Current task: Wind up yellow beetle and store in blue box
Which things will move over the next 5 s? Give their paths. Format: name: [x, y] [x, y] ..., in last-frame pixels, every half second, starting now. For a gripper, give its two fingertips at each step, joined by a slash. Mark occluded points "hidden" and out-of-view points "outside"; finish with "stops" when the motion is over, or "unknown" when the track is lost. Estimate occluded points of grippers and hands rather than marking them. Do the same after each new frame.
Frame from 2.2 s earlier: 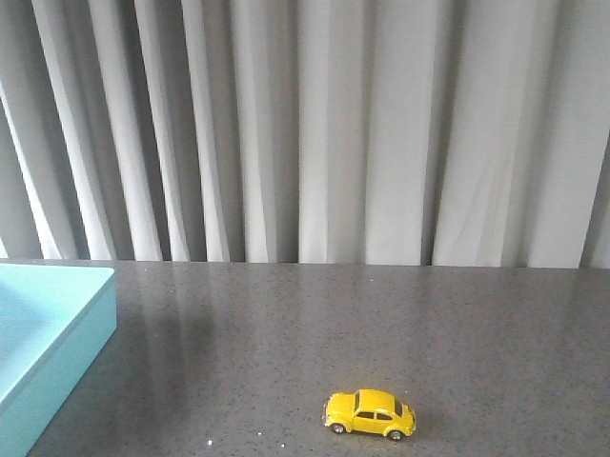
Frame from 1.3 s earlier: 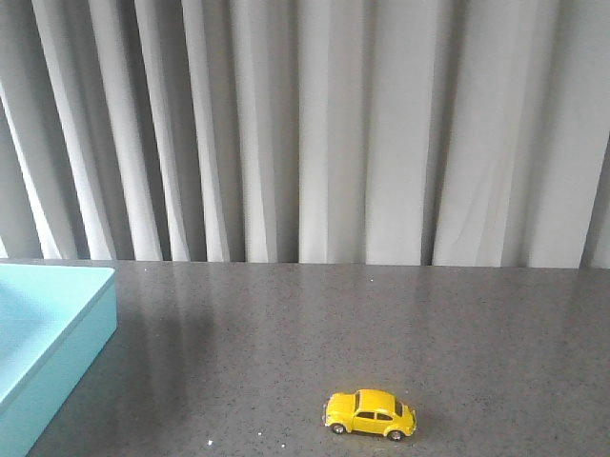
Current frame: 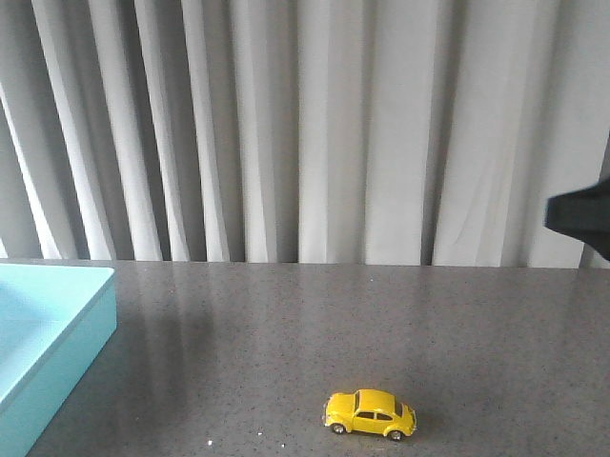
yellow toy beetle car: [369, 414] [369, 414] [369, 414] [375, 415] [381, 415] [407, 418] [477, 424] [581, 434] [587, 433] [366, 403] [222, 378]
robot's right gripper: [566, 211]/outside [369, 310]/[420, 313] [370, 372]/[418, 374] [372, 385]/[410, 388] [391, 397]/[428, 397] [416, 400]/[447, 394] [490, 417]/[522, 412] outside [603, 400]/outside [569, 173]/[589, 173] outside

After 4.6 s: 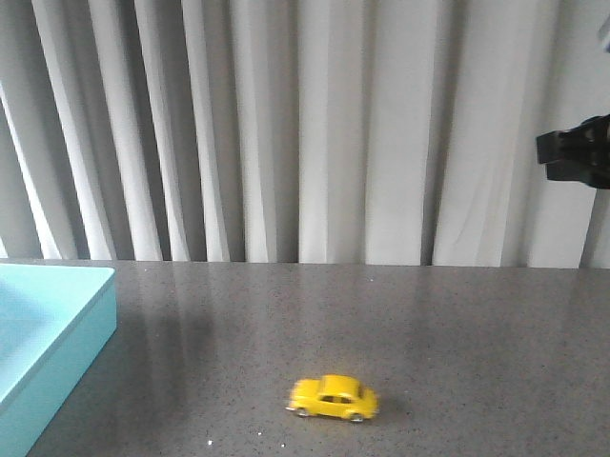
yellow toy beetle car: [333, 399] [205, 375] [155, 366] stops
robot's left gripper: outside outside outside outside outside outside outside outside outside [13, 141]/[47, 183] [116, 279]/[130, 309]
robot's right gripper: [582, 164]/[595, 163] outside outside outside stops

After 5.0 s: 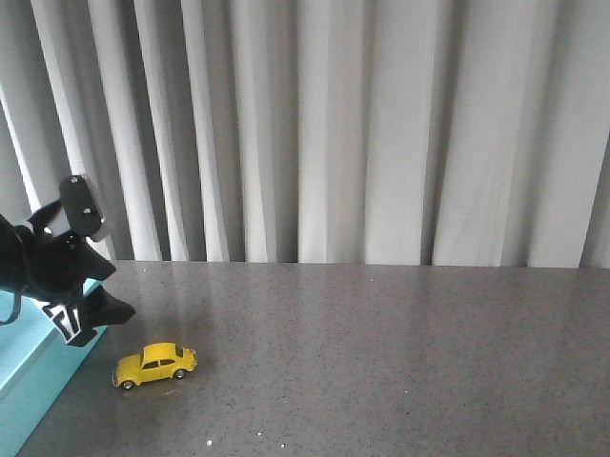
yellow toy beetle car: [155, 366] [155, 365] [116, 300] [77, 234] [46, 182] hidden [10, 358] [10, 365] stops
robot's left gripper: [116, 279]/[130, 309] [145, 311]/[157, 337] [155, 351]/[166, 374] [164, 296]/[176, 313] outside outside outside/[11, 365] outside/[23, 333] outside outside outside

